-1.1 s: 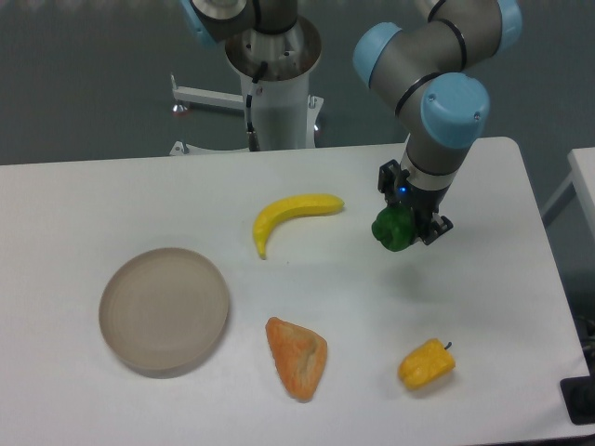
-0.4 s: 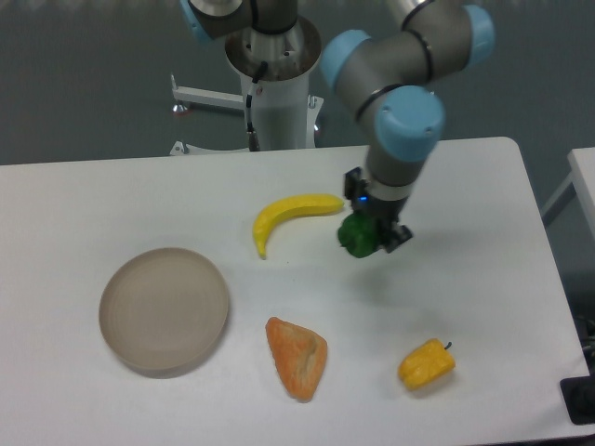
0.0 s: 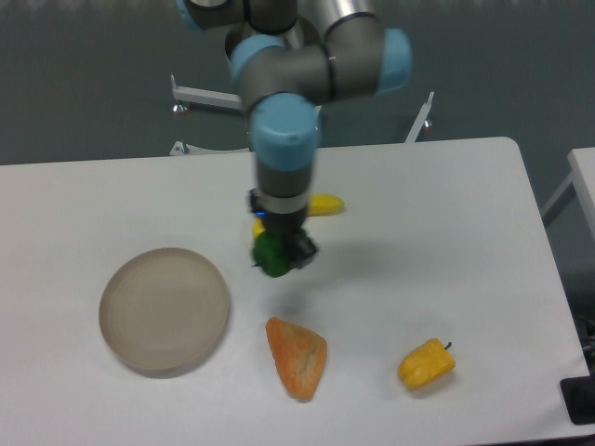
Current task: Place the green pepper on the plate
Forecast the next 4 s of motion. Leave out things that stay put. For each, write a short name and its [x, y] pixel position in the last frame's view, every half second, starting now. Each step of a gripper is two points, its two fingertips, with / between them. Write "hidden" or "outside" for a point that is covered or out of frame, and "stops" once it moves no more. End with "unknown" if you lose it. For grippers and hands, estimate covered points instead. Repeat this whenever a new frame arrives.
green pepper: [276, 253] [182, 269] [156, 298] [159, 302] stops
gripper: [284, 256]/[278, 249] [184, 274]/[179, 266] [159, 306]/[153, 294] [168, 311]/[145, 271] [255, 276]/[222, 243] [356, 241]/[326, 203] [397, 241]/[372, 200] [398, 245]/[373, 204] unknown

